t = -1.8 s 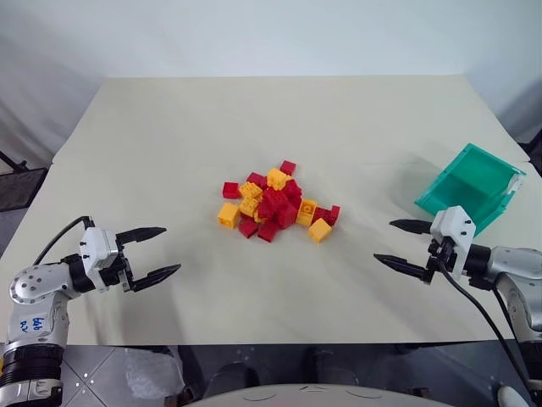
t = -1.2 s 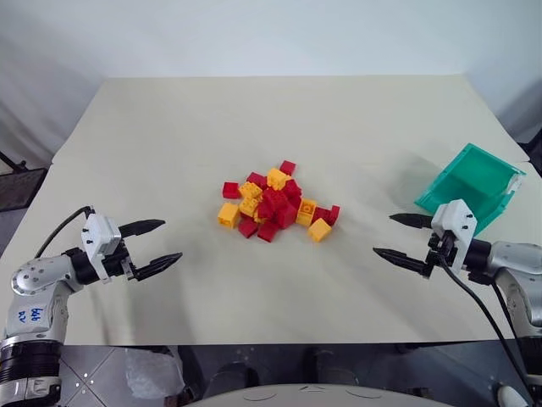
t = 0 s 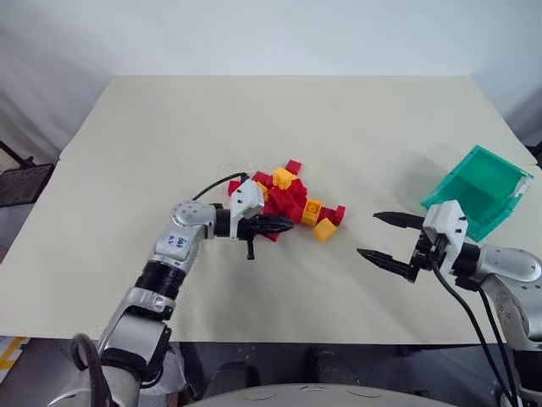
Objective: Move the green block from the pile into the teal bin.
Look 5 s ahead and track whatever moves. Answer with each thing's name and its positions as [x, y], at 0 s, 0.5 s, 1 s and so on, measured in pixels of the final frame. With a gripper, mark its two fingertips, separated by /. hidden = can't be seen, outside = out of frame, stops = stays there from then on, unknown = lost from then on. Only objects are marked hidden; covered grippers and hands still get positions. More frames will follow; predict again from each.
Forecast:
green block: hidden hidden [284, 198] [282, 199] [282, 199] [284, 199] [283, 199] [281, 198] [280, 197] [279, 195] [262, 187]
yellow block: [282, 178] [256, 164] [229, 150] [228, 150] [228, 150] [230, 150] [229, 150] hidden hidden hidden [228, 150]
red block: [272, 209] [277, 217] [281, 225] [286, 248] [290, 260] stops
red block: [296, 189] [308, 181] [320, 172] stops
left gripper: [294, 223]/[294, 226] [291, 212]/[290, 215] [288, 201]/[287, 204] [252, 209]/[254, 217] [199, 199]/[207, 215] [191, 186]/[207, 216] [249, 179]/[265, 209] [283, 184]/[296, 209] [281, 189]/[293, 210] [278, 190]/[288, 205] [261, 182]/[265, 191]
right gripper: [373, 215]/[357, 249] [374, 210]/[357, 243] [376, 204]/[357, 237] [379, 204]/[359, 237] [382, 205]/[364, 238] [380, 200]/[363, 233] [375, 202]/[357, 235] [374, 207]/[353, 238] stops

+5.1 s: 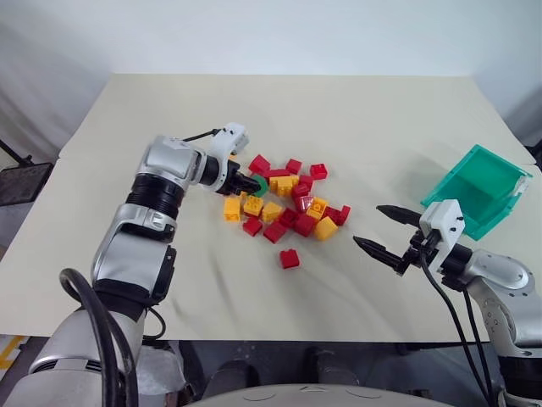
green block: [257, 185] [298, 211] [339, 236] [357, 256] [359, 263] [360, 264] [353, 261] [357, 259] [364, 242] [436, 193] [453, 181]
left gripper: [257, 181]/[260, 188] [296, 203]/[300, 215] [336, 226]/[340, 242] [344, 221]/[349, 248] [287, 216]/[292, 250] [243, 219]/[245, 264] [237, 225]/[239, 273] [239, 230]/[243, 280] [242, 223]/[249, 273] [262, 194]/[274, 239] [288, 182]/[301, 223]
right gripper: [376, 207]/[352, 237] [395, 211]/[370, 242] [413, 216]/[388, 247] [418, 214]/[393, 246] [422, 216]/[400, 249] [438, 230]/[422, 267] [392, 236]/[393, 280] [349, 239]/[359, 274] [359, 232]/[361, 253] [433, 187]/[428, 203] [451, 176]/[445, 189]

